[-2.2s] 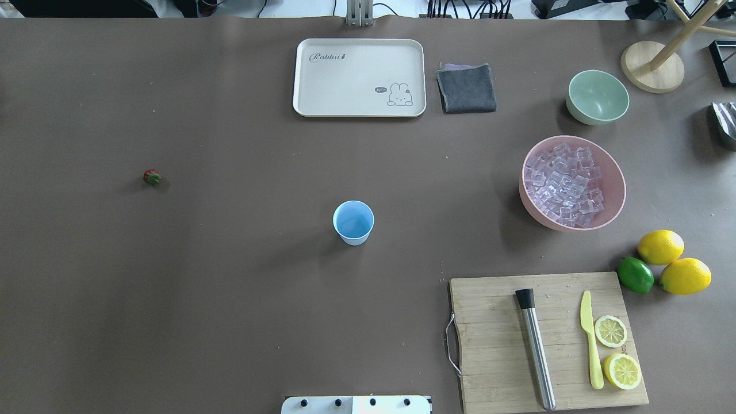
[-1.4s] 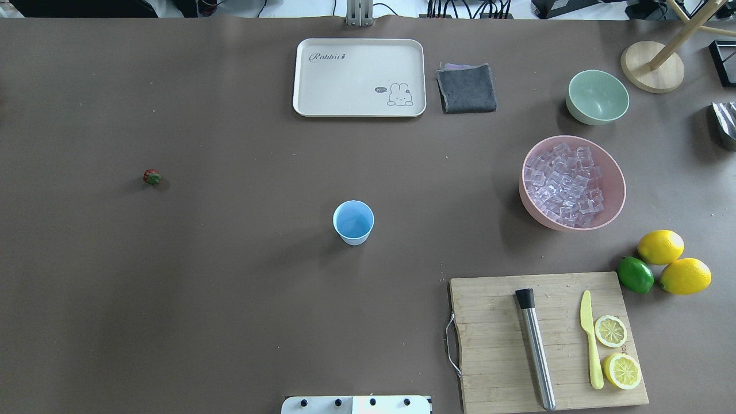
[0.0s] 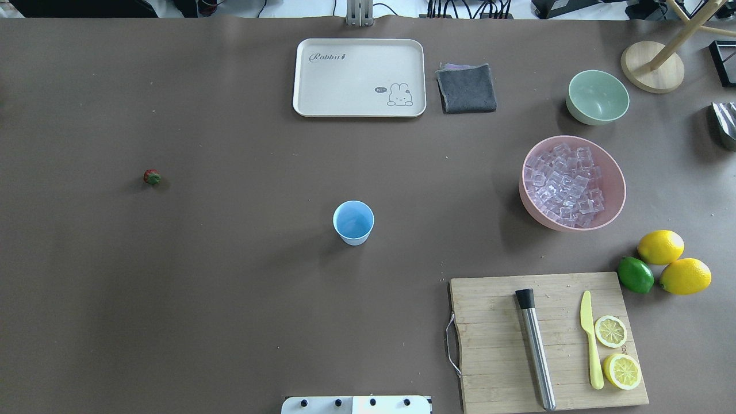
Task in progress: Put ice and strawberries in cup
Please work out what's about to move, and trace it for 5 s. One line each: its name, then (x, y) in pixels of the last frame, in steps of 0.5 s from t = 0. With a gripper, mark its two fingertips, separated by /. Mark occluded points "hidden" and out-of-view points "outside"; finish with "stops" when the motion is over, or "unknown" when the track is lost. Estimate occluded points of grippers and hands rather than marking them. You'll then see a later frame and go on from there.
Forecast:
clear ice cube: (566, 204) (566, 204) (566, 204) (566, 204) (566, 204) (566, 204) (566, 204) (563, 199) (549, 171) (534, 144) (469, 174)
robot's left gripper: outside outside outside outside outside outside outside outside outside outside/(19, 154) outside/(22, 157)
robot's right gripper: outside outside (645, 147)/(691, 148) (568, 175)/(614, 176) (561, 189)/(605, 189) (560, 195)/(591, 195) (562, 200)/(584, 199) (563, 201)/(575, 200) (554, 175)/(566, 175) (520, 142)/(534, 143) (428, 151)/(442, 153)

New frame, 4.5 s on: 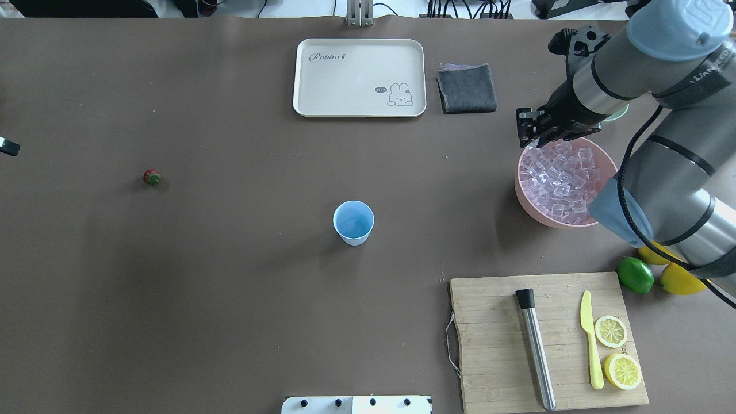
clear ice cube: (534, 144) (468, 174) (402, 205) (354, 228) stops
robot's right gripper: (520, 142)/(533, 143) (427, 152)/(441, 153) (357, 185)/(370, 187) (347, 199)/(368, 201) (354, 180)/(402, 181) (450, 143)/(496, 138) (514, 148)/(556, 142) (539, 162)/(578, 156) (549, 175)/(583, 170) (556, 177)/(588, 172) (567, 178)/(589, 175)

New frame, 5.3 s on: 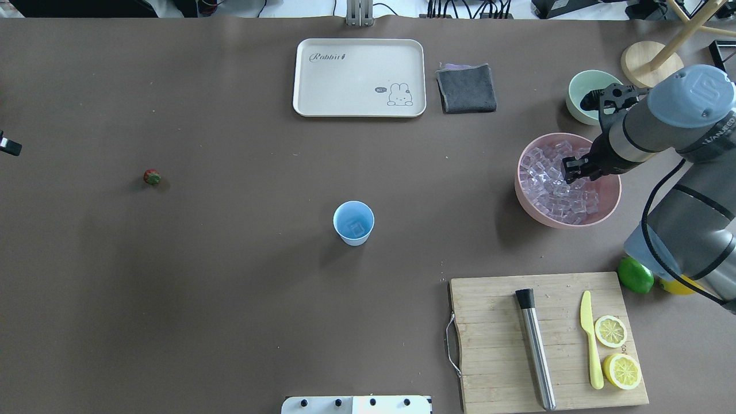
robot's right gripper: (568, 179)/(590, 176) (570, 180)/(593, 178) (570, 181)/(592, 178) (569, 182)/(590, 179) (571, 182)/(579, 181) (575, 178)/(575, 178) (556, 181)/(580, 179) (553, 186)/(587, 182) (555, 186)/(584, 183) (563, 185)/(570, 184) (564, 181)/(565, 181)

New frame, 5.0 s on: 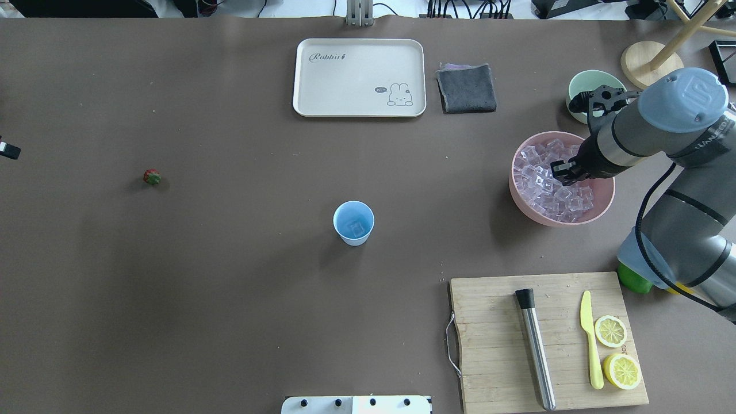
clear ice cube: (559, 189) (559, 189) (559, 189) (559, 189) (559, 189) (559, 189) (559, 189) (559, 189) (541, 178) (495, 168) (396, 175)
robot's right gripper: (564, 181)/(565, 180) (563, 178)/(577, 176) (550, 174)/(585, 169) (547, 173)/(578, 169) (552, 175)/(570, 173) (558, 181)/(574, 179) (549, 186)/(575, 183) (553, 186)/(569, 184) (548, 178)/(562, 176) (486, 161)/(500, 161) (384, 167)/(399, 170)

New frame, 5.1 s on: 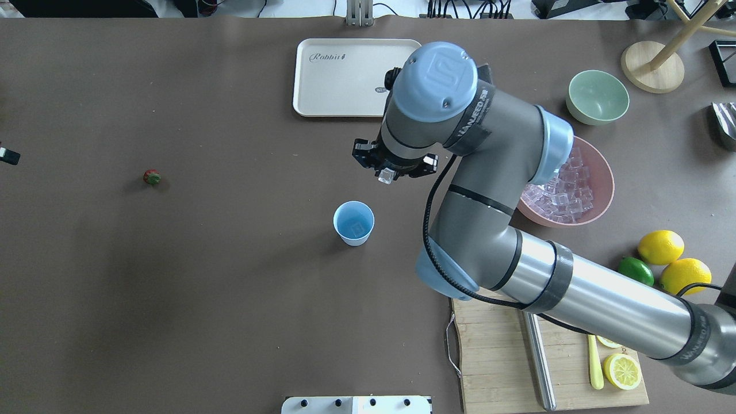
clear ice cube: (386, 176) (359, 207) (350, 223) stops
robot's right gripper: (378, 171)/(393, 174) (357, 196)/(371, 199) (339, 191)/(384, 198) (405, 173)/(451, 174) (478, 169)/(522, 163) (514, 174)/(552, 158) (538, 185)/(574, 166) (546, 188)/(572, 175) (550, 190)/(572, 179) (547, 194)/(571, 184) (549, 200)/(573, 190)

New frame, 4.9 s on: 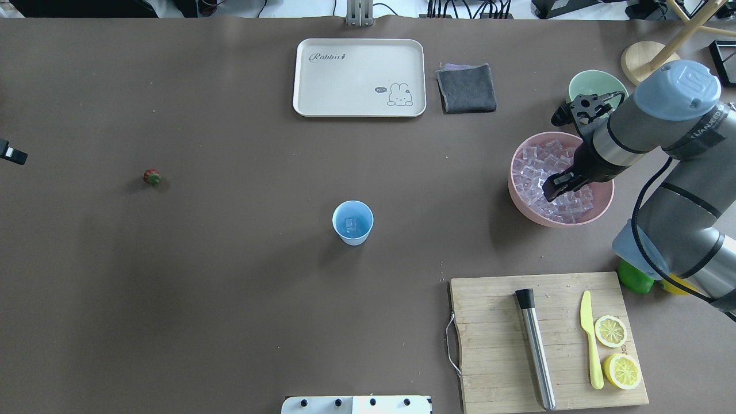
clear ice cube: (552, 204) (552, 204) (551, 202) (535, 197) (479, 187) (422, 181) (359, 209) (358, 222) stops
robot's left gripper: outside/(26, 163) outside/(26, 163) outside/(27, 164) outside/(27, 163) outside/(27, 164) outside/(27, 164) outside/(29, 166) (1, 164)/(31, 167) (2, 163)/(32, 167) (18, 138)/(46, 146) (30, 131)/(61, 140)
robot's right gripper: (549, 199)/(572, 189) (547, 203)/(570, 194) (550, 202)/(562, 197) (545, 196)/(555, 192) (496, 177)/(508, 175) (400, 181)/(414, 182) (352, 205)/(366, 207) (345, 211)/(365, 213) (343, 185)/(391, 189) (444, 128)/(492, 126) (606, 107)/(651, 97)

